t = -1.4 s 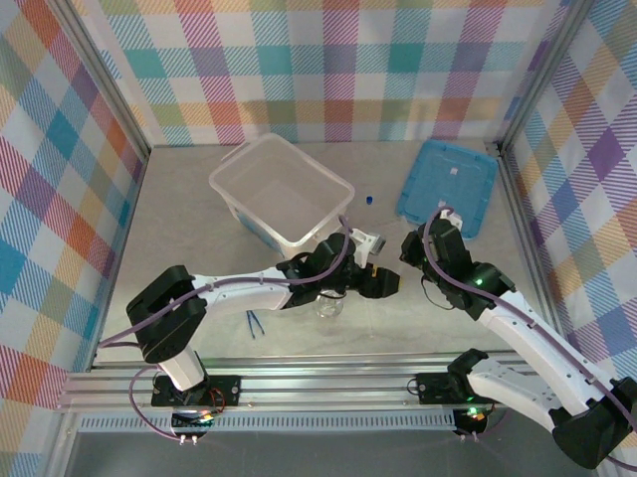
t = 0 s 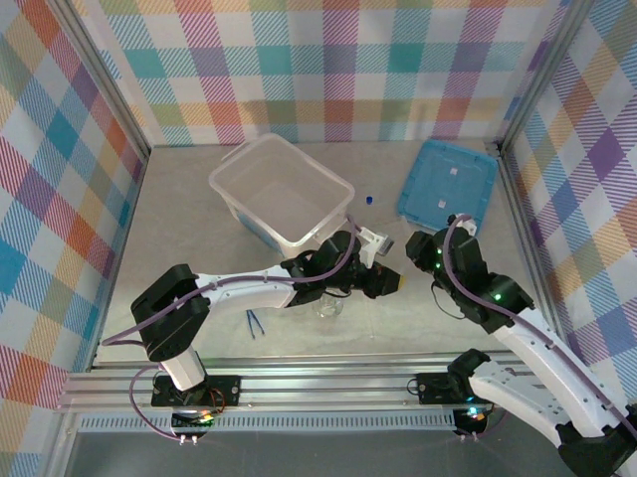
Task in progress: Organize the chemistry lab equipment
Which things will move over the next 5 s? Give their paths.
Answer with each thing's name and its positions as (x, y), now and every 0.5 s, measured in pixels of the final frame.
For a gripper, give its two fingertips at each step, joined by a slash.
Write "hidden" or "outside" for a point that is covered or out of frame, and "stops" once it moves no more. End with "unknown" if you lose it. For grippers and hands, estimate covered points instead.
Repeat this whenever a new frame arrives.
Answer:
clear test tube with blue cap: (407, 264) (404, 262) (400, 260) (397, 258) (397, 259) (396, 259) (395, 261) (397, 262) (401, 257) (400, 254) (395, 244)
robot's left gripper: (400, 279)/(402, 280) (388, 278)/(390, 280) (384, 273)/(387, 275) (385, 277)/(387, 279) (385, 276)/(387, 279) (381, 272)/(389, 282) (372, 261)/(386, 275) (353, 249)/(369, 260) (345, 247)/(363, 257) (337, 245)/(356, 255) (330, 249)/(349, 258)
robot's right gripper: (414, 238)/(428, 244) (415, 234)/(428, 239) (406, 240)/(417, 245) (403, 240)/(412, 245) (403, 241)/(407, 244) (403, 241)/(407, 244) (405, 241)/(408, 243) (411, 239)/(414, 241) (416, 234)/(420, 236) (408, 230)/(413, 231) (399, 214)/(404, 215)

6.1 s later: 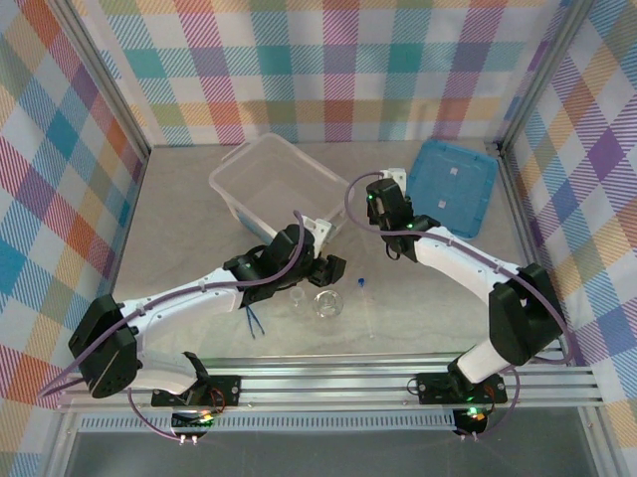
robot's right gripper: (384, 199)/(389, 199) (387, 197)/(392, 197) (388, 200)/(393, 200) (387, 205)/(394, 206) (386, 206)/(397, 207) (388, 201)/(402, 203) (395, 198)/(410, 200) (397, 200)/(413, 201) (395, 211)/(412, 212) (384, 233)/(401, 233) (380, 253)/(397, 253)

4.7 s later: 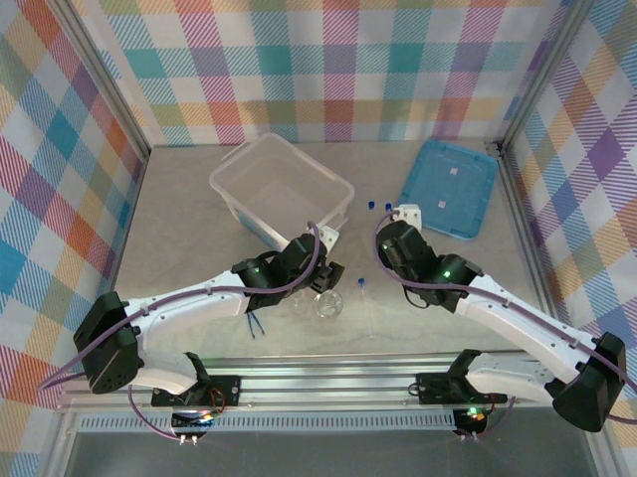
clear test tube with blue cap: (366, 309) (366, 309) (366, 309) (366, 309) (366, 309) (366, 309) (368, 303) (376, 297) (383, 291) (386, 285) (387, 279)
robot's left gripper: (317, 253)/(337, 266) (311, 252)/(331, 264) (306, 252)/(327, 263) (303, 254)/(324, 265) (300, 256)/(321, 266) (303, 256)/(323, 266) (307, 257)/(327, 268) (314, 257)/(334, 268) (327, 257)/(347, 268) (333, 259)/(352, 271) (341, 260)/(360, 272)
robot's right gripper: (381, 238)/(399, 237) (380, 260)/(397, 260) (366, 286)/(380, 284) (360, 291)/(373, 289) (361, 289)/(372, 288) (363, 288)/(367, 287) (365, 281)/(369, 281) (373, 271)/(377, 270) (382, 262)/(386, 263) (384, 261)/(388, 261) (386, 253)/(390, 253)

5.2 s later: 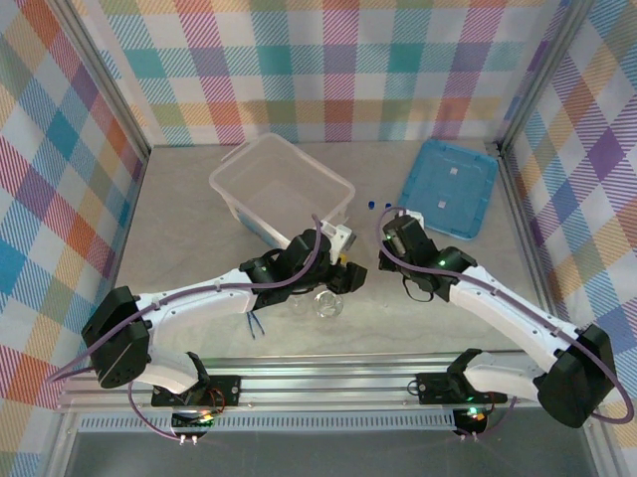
clear test tube with blue cap: (387, 276) (388, 267) (389, 261) stops
robot's left gripper: (346, 260)/(365, 271) (366, 264)/(383, 272) (378, 266)/(392, 271) (381, 269)/(392, 272) (386, 270)/(388, 271) (381, 274)/(384, 275) (379, 273)/(382, 275) (378, 274)/(380, 276) (379, 276)/(381, 278) (380, 277)/(382, 279) (375, 272)/(384, 280)
robot's right gripper: (389, 249)/(393, 249) (391, 237)/(396, 238) (391, 231)/(395, 232) (392, 227)/(396, 229) (393, 228)/(397, 230) (400, 226)/(412, 231) (403, 228)/(416, 233) (395, 233)/(407, 240) (392, 234)/(400, 241) stops

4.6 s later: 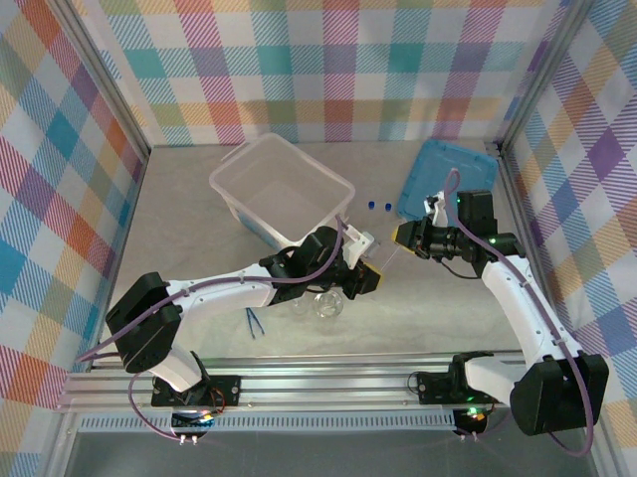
clear test tube with blue cap: (390, 258) (392, 257) (401, 255) (407, 249) (409, 236) (405, 224) (401, 220) (400, 221) (400, 222) hidden hidden
robot's left gripper: (380, 277)/(382, 279) (372, 270)/(384, 281) (365, 262)/(378, 274) (344, 252)/(360, 261) (337, 256)/(353, 264) (335, 258)/(351, 267) (332, 259)/(348, 267) (331, 260)/(346, 269) stops
robot's right gripper: (393, 237)/(396, 239) (394, 236)/(397, 238) (409, 232)/(413, 234) (417, 227)/(422, 228) (419, 212)/(425, 213) (413, 201)/(418, 203) (409, 201)/(415, 202) (406, 202)/(412, 202) (406, 201)/(411, 202) (404, 201)/(412, 202) (405, 198)/(417, 200)

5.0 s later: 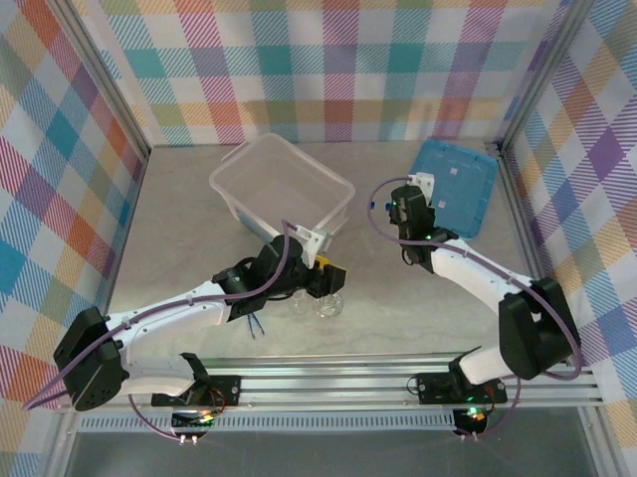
robot's left gripper: (328, 263)/(344, 271) (329, 264)/(346, 274) (321, 272)/(338, 283) (321, 291)/(338, 303) (322, 294)/(338, 306) (323, 296)/(339, 306) (327, 296)/(340, 305) (328, 296)/(340, 304) (324, 294)/(340, 303) (322, 293)/(334, 301) (322, 293)/(333, 299)
robot's right gripper: (405, 198)/(418, 200) (415, 192)/(434, 195) (400, 233)/(422, 236) (399, 262)/(421, 263) (399, 268)/(420, 269) stops

